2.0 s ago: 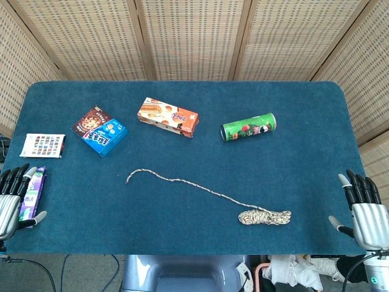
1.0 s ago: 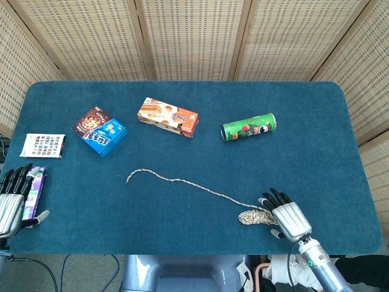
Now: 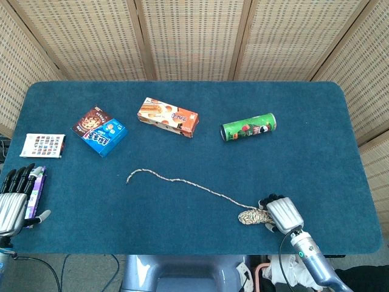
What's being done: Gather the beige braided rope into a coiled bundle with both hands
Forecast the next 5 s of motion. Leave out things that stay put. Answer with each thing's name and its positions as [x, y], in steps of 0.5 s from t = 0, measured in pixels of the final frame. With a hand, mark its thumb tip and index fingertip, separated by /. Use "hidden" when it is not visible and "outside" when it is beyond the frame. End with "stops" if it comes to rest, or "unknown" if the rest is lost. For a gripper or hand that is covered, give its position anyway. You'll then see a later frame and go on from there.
beige braided rope: [253, 214] [252, 212] [251, 214] [250, 215] [251, 214] [251, 214] [251, 214] [247, 212] [232, 200] [208, 177] [185, 161]
left robot hand: [50, 211]/[41, 167] [65, 200]/[63, 158] [105, 183]/[109, 155] [130, 174]/[136, 157] [140, 172]/[145, 162] [146, 172]/[149, 167] [147, 173]/[150, 169] [143, 169]/[145, 166] [136, 166]/[139, 163] [132, 171]/[136, 167] [133, 175]/[136, 172]
right robot hand: [266, 224]/[260, 207] [264, 221]/[260, 207] [264, 222]/[259, 209] [262, 223]/[258, 210] [263, 223]/[259, 209] [264, 223]/[259, 209] [264, 222]/[260, 209] [259, 221]/[256, 207] [244, 208]/[241, 194] [219, 183]/[216, 169] [194, 166]/[191, 151]

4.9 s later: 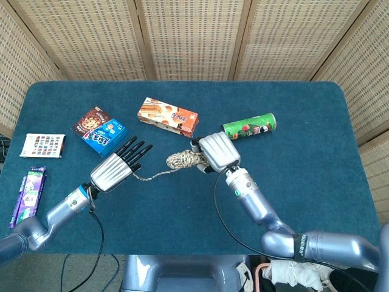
beige braided rope: [188, 161] [173, 161] [175, 167] [171, 175] [171, 175] [173, 171] [173, 171] [168, 178] [164, 182] [162, 170] [166, 156]
left robot hand: [131, 175]/[134, 172] [142, 177]/[145, 173] [162, 156]/[163, 151] [171, 128]/[173, 124] [172, 122]/[174, 117] [176, 138]/[177, 133] [185, 146]/[186, 141] [194, 139]/[194, 134] [163, 119]/[162, 114] [138, 116]/[136, 111] [133, 133]/[132, 128]
right robot hand: [198, 165]/[194, 151] [182, 167]/[179, 153] [182, 173]/[179, 159] [180, 183]/[174, 169] [181, 183]/[176, 169] [181, 178]/[178, 164] [178, 179]/[176, 164] [171, 186]/[168, 172] [169, 190]/[165, 176] [168, 179]/[167, 164] [171, 165]/[173, 150]

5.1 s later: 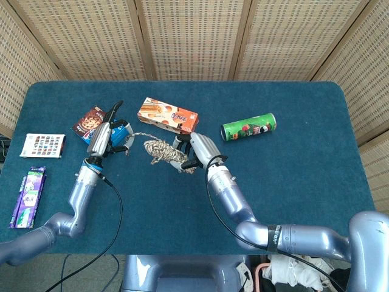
beige braided rope: [167, 153] [177, 146] [180, 144] [182, 145] [184, 151] [174, 160] [170, 166] stops
left robot hand: [132, 137]/[132, 133] [143, 163]/[144, 158] [154, 180]/[155, 176] [160, 191]/[162, 187] [171, 189]/[173, 185] [183, 168]/[184, 164] [176, 151]/[176, 147] [166, 145]/[167, 141] [159, 140]/[160, 136] [156, 142]/[156, 129] [159, 154]/[157, 108]
right robot hand: [171, 162]/[174, 147] [180, 153]/[184, 139] [184, 151]/[188, 137] [187, 152]/[191, 138] [184, 157]/[187, 143] [181, 167]/[180, 153] [176, 173]/[173, 158] [175, 173]/[173, 159] stops

